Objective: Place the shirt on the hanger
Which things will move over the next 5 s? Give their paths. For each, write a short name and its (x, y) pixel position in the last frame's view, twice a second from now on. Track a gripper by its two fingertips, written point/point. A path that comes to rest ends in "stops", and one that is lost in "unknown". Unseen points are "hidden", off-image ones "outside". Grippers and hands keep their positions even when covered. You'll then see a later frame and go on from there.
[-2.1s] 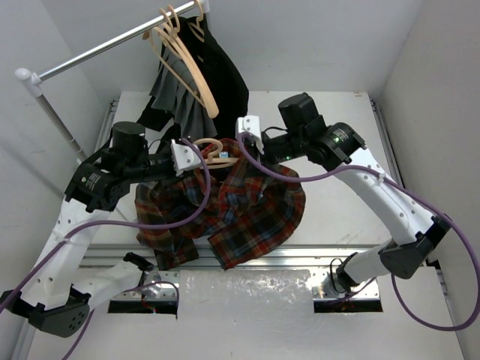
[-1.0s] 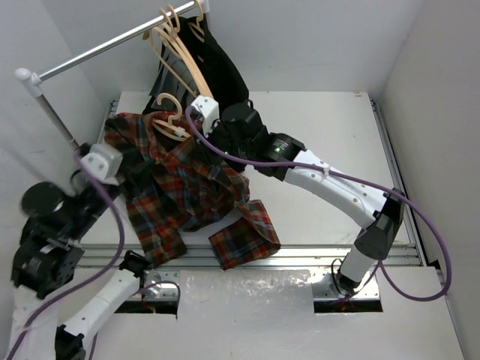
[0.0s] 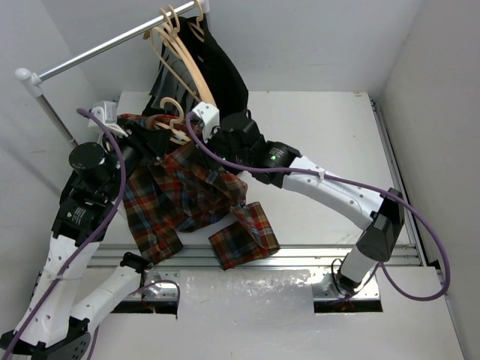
red plaid shirt: (187, 187) (187, 189) (187, 183) (184, 173) (185, 174) (178, 169) (162, 155) (158, 149) stops
beige clothes hanger: (173, 131) (169, 133) (164, 130) (158, 122) (158, 121) (148, 111) (126, 89) (116, 77) (111, 72) (113, 71) (119, 74)
robot's left gripper: (165, 130)/(172, 129) (175, 138)/(182, 136) (179, 138)/(184, 136) (173, 129)/(173, 129) (176, 130)/(176, 130) (161, 117)/(162, 116) (140, 94)/(140, 94) (128, 76)/(128, 75) (124, 70)/(124, 69) (126, 66)/(126, 66) (135, 77)/(135, 77)
robot's right gripper: (191, 157)/(193, 154) (187, 161)/(189, 158) (185, 163)/(188, 160) (175, 160)/(177, 157) (174, 160)/(176, 159) (164, 173)/(178, 151) (189, 168)/(205, 144) (190, 171)/(205, 146) (189, 173)/(204, 149) (183, 169)/(197, 146) (148, 132)/(165, 111)

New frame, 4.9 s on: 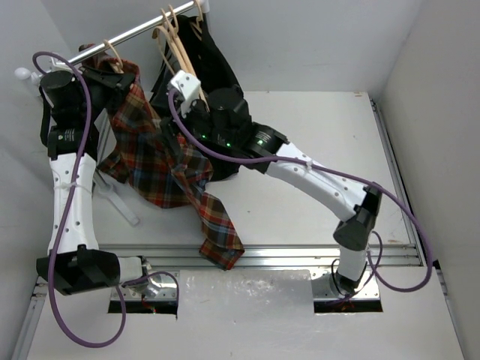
beige clothes hanger: (119, 73) (120, 80) (124, 97) (128, 93) (131, 90) (134, 87) (137, 84) (133, 85) (125, 89) (123, 81) (120, 69)
robot's left gripper: (134, 75)/(134, 75) (138, 83)/(138, 83) (131, 100)/(145, 86) (111, 97)/(125, 93) (148, 137)/(159, 128) (152, 129)/(159, 121) (150, 115)/(155, 110) (161, 127)/(170, 114) (162, 116)/(164, 113) (160, 112)/(160, 111) (150, 88)/(151, 87)
robot's right gripper: (155, 134)/(172, 112) (152, 136)/(156, 131) (159, 140)/(162, 137) (157, 140)/(161, 137) (157, 141)/(160, 138) (154, 138)/(157, 135) (162, 134)/(165, 131) (159, 138)/(163, 135) (151, 143)/(154, 140) (143, 147)/(154, 136) (160, 158)/(177, 136)

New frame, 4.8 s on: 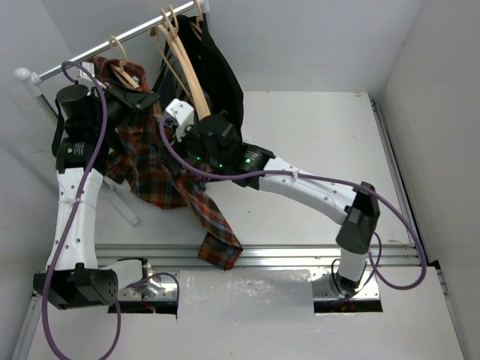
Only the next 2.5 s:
red plaid shirt: (155, 153) (149, 146) (149, 150) (145, 146) stops
beige clothes hanger: (124, 73) (110, 62) (109, 72) stops
robot's left gripper: (156, 96)/(156, 95) (144, 80)/(144, 79) (142, 90)/(142, 89) (123, 106)/(141, 91) (123, 170)/(151, 176) (117, 203)/(143, 208)
robot's right gripper: (156, 156)/(170, 139) (170, 162)/(191, 138) (183, 163)/(205, 138) (214, 164)/(236, 147) (272, 182)/(295, 182) (295, 189)/(320, 195)

